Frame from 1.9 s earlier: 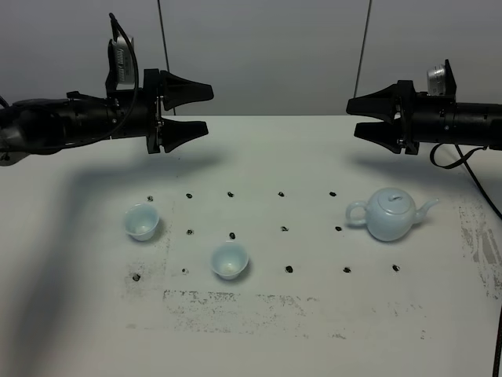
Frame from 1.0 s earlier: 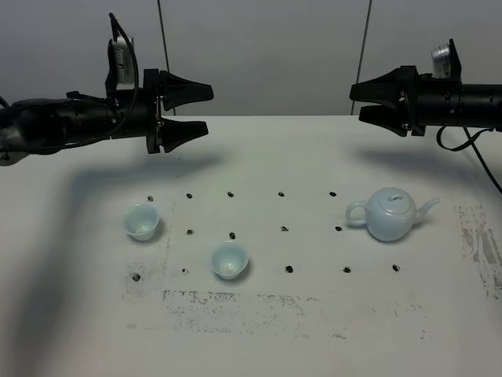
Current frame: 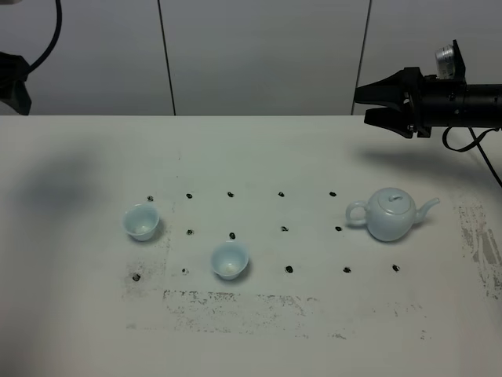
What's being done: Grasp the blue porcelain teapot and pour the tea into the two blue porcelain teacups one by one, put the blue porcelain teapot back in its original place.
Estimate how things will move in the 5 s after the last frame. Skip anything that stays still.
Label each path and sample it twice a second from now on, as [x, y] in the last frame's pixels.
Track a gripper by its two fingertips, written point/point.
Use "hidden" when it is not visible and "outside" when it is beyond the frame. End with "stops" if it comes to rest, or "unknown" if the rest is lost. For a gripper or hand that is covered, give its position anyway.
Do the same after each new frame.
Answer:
right gripper: [355, 95]/[365, 116] [355, 95]/[365, 116] [355, 95]/[365, 116] [360, 101]/[374, 118] [371, 113]/[396, 123] [380, 139]/[415, 139] [325, 220]/[363, 217] [295, 189]/[331, 192] [305, 199]/[341, 202] [319, 222]/[355, 224] [322, 238]/[358, 235]

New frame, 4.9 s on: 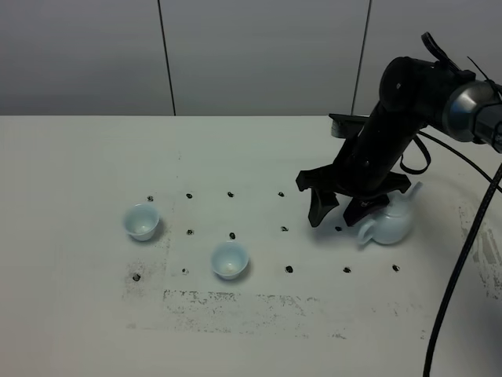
right gripper: [313, 225]/[348, 224] [365, 300]/[405, 290] [301, 201]/[336, 215] [306, 210]/[341, 224] [314, 219]/[348, 233] [332, 232]/[367, 242] [352, 246]/[385, 251] [378, 243]/[412, 240] [402, 221]/[431, 217] [397, 229]/[441, 231] [380, 247]/[425, 249]

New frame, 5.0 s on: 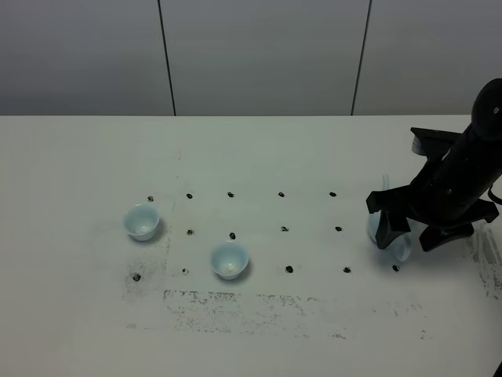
pale blue porcelain teapot: [392, 221] [392, 221] [392, 221] [392, 221] [394, 219] [395, 218] [395, 217] [401, 204] [388, 155] [324, 117] [254, 112]
right gripper: [380, 247]/[425, 249] [384, 248]/[428, 249] [384, 248]/[428, 250] [387, 250]/[421, 250] [397, 251]/[414, 249] [402, 251]/[413, 249] [403, 249]/[414, 248] [412, 231]/[422, 229] [405, 186]/[414, 183] [345, 147]/[353, 144] [276, 135]/[282, 131]

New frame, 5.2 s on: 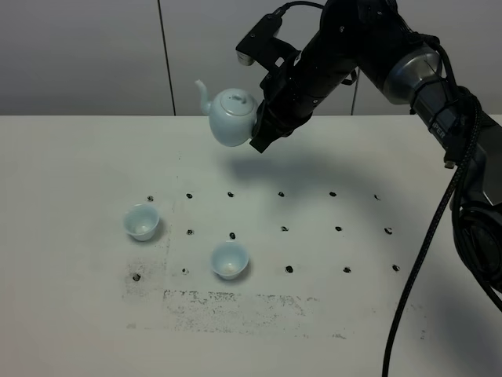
pale blue porcelain teapot: [233, 117] [228, 129] [224, 141] [219, 153] [190, 164] [178, 163] [175, 170] [173, 179] stops
right gripper: [256, 136]/[261, 130] [254, 142]/[258, 137] [252, 149]/[255, 143] [250, 155]/[252, 149] [221, 161]/[221, 155] [208, 158]/[207, 151] [202, 161]/[200, 155] [198, 166]/[195, 160] [196, 161]/[191, 156] [191, 158]/[186, 153] [189, 159]/[184, 154]

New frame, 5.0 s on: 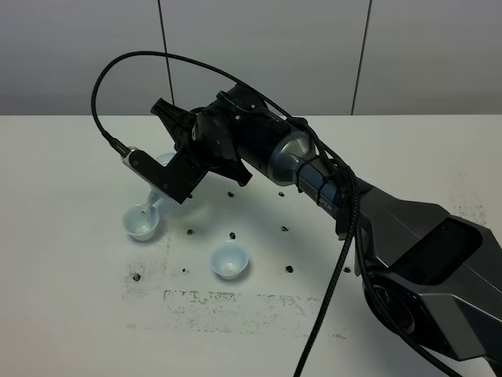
pale blue porcelain teapot: [170, 177] [169, 177] [168, 174] [166, 175] [166, 174] [164, 172] [161, 169] [161, 168] [168, 178] [183, 171] [212, 170]
right gripper: [189, 159]/[184, 154] [188, 157]/[182, 152] [185, 153]/[180, 148] [181, 154]/[176, 150] [181, 153]/[175, 149] [179, 150]/[174, 146] [177, 147]/[171, 143] [177, 147]/[171, 143] [186, 158]/[180, 153] [207, 157]/[203, 152] [243, 166]/[242, 159]

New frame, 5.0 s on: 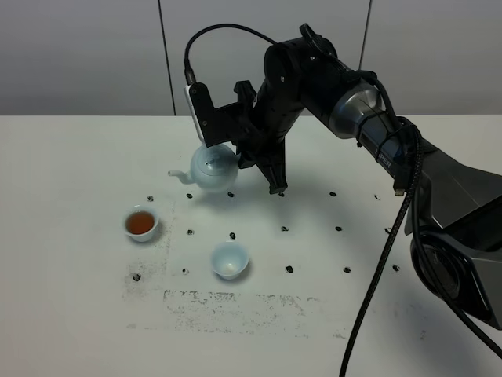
pale blue porcelain teapot: [212, 168] [213, 192] [235, 192] [257, 193] [264, 194] [261, 195] [263, 195] [256, 203] [249, 205] [254, 199] [252, 202]
right gripper: [243, 163]/[242, 157] [244, 191]/[245, 185] [267, 188]/[266, 182] [289, 185]/[287, 178] [294, 182]/[291, 175] [289, 179]/[285, 173] [289, 178]/[285, 172] [280, 184]/[274, 178] [269, 184]/[262, 178] [270, 176]/[263, 172] [265, 177]/[258, 174]

